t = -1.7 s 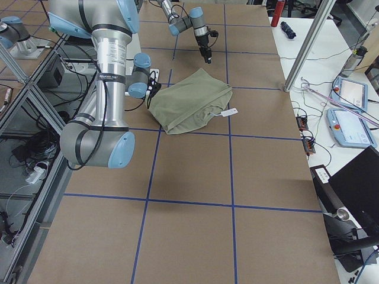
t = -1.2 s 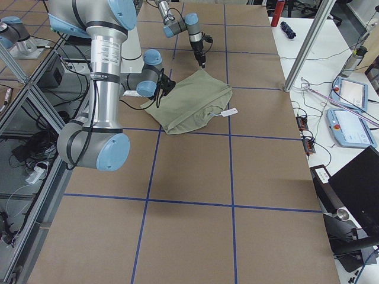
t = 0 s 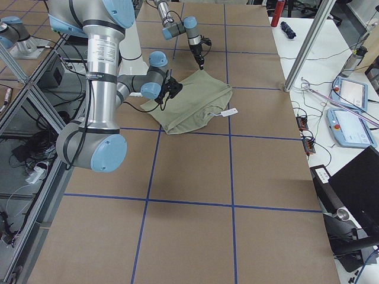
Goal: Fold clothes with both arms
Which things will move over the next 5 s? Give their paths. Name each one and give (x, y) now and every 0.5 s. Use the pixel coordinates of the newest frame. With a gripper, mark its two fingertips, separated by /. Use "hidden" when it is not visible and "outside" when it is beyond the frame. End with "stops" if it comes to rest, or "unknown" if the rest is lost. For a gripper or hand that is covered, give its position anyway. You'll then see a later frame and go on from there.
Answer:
olive green shirt: (189, 101) (200, 94) (211, 86) (221, 81) (224, 80) stops
robot's left gripper: (201, 70)/(202, 71) (210, 65)/(211, 65) (235, 58)/(235, 58) (257, 60)/(257, 60) (257, 60)/(260, 61) (246, 56)/(248, 57) (242, 54)/(245, 56) stops
robot's right gripper: (173, 93)/(162, 103) (173, 93)/(163, 103) (174, 93)/(164, 103) (177, 92)/(167, 103) (183, 89)/(174, 100) (190, 77)/(184, 87) (186, 76)/(189, 86) (185, 80)/(190, 87) (186, 82)/(188, 85) (187, 84)/(187, 84) (188, 90)/(188, 90)

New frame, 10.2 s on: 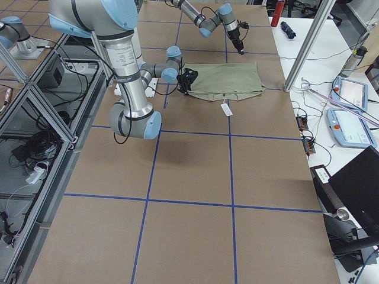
robot's left gripper: (240, 55)/(243, 56) (240, 55)/(243, 56) (231, 60)/(234, 60) (206, 62)/(209, 62) (190, 66)/(194, 68) (184, 65)/(188, 68) (180, 67)/(183, 69) (180, 68)/(182, 69) (180, 69)/(180, 69) (178, 68)/(180, 70) (177, 70)/(177, 70)
robot's right gripper: (190, 91)/(187, 94) (189, 92)/(188, 92) (187, 89)/(187, 90) (183, 89)/(183, 90) stops

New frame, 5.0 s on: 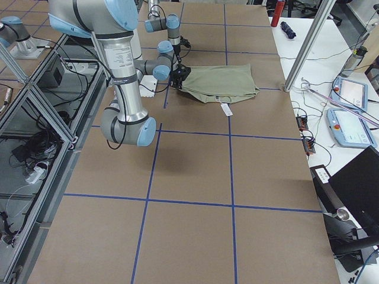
olive green shirt: (218, 83) (214, 85) (212, 86) (214, 86) (218, 87) (222, 87) stops
robot's left gripper: (177, 70)/(177, 70) (174, 67)/(174, 67) (170, 64)/(171, 64) (180, 56)/(180, 56) (204, 51)/(204, 52) (222, 56)/(222, 56) (232, 63)/(232, 63) (242, 58)/(245, 60) (242, 55)/(246, 57) (244, 47)/(248, 49) (244, 44)/(247, 45)
robot's right gripper: (182, 89)/(181, 89) (177, 92)/(177, 93) (171, 91)/(171, 92) (184, 84)/(183, 85) (210, 84)/(209, 84) (228, 86)/(228, 87) (237, 90)/(235, 93) (251, 88)/(248, 98) (246, 86)/(243, 96) (231, 88)/(230, 89) (233, 90)/(233, 90)

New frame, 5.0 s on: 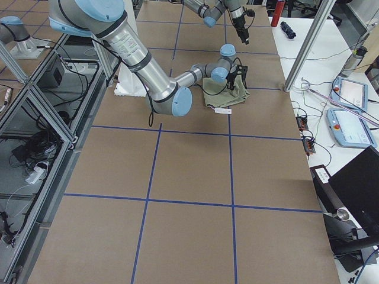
robot's left gripper: (244, 44)/(247, 45) (242, 43)/(245, 44) (241, 40)/(242, 42) (241, 26)/(241, 29) (237, 8)/(235, 12) outside/(226, 4) outside outside/(219, 0) outside/(218, 1) outside/(218, 1) outside/(215, 1)
robot's right gripper: (234, 90)/(234, 90) (249, 97)/(249, 97) (258, 108)/(258, 108) (257, 137)/(257, 137) (240, 156)/(240, 160) (216, 166)/(215, 181) (212, 169)/(210, 188) (209, 169)/(207, 188) (207, 170)/(206, 189) stops

